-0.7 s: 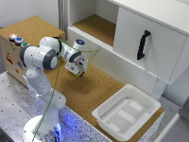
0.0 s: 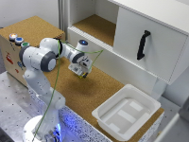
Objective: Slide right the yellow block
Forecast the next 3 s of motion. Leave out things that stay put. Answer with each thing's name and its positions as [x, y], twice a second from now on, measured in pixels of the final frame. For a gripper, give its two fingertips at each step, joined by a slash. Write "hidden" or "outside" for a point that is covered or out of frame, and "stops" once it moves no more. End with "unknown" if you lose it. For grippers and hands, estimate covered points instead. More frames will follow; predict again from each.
yellow block: [82, 75] [84, 77] [86, 78] [87, 79] stops
gripper: [81, 71]/[81, 71] [84, 71]/[84, 71] [86, 72]/[86, 72] [87, 73]/[87, 73] [88, 68]/[86, 66] [90, 67]/[82, 63] [90, 67]/[82, 63]

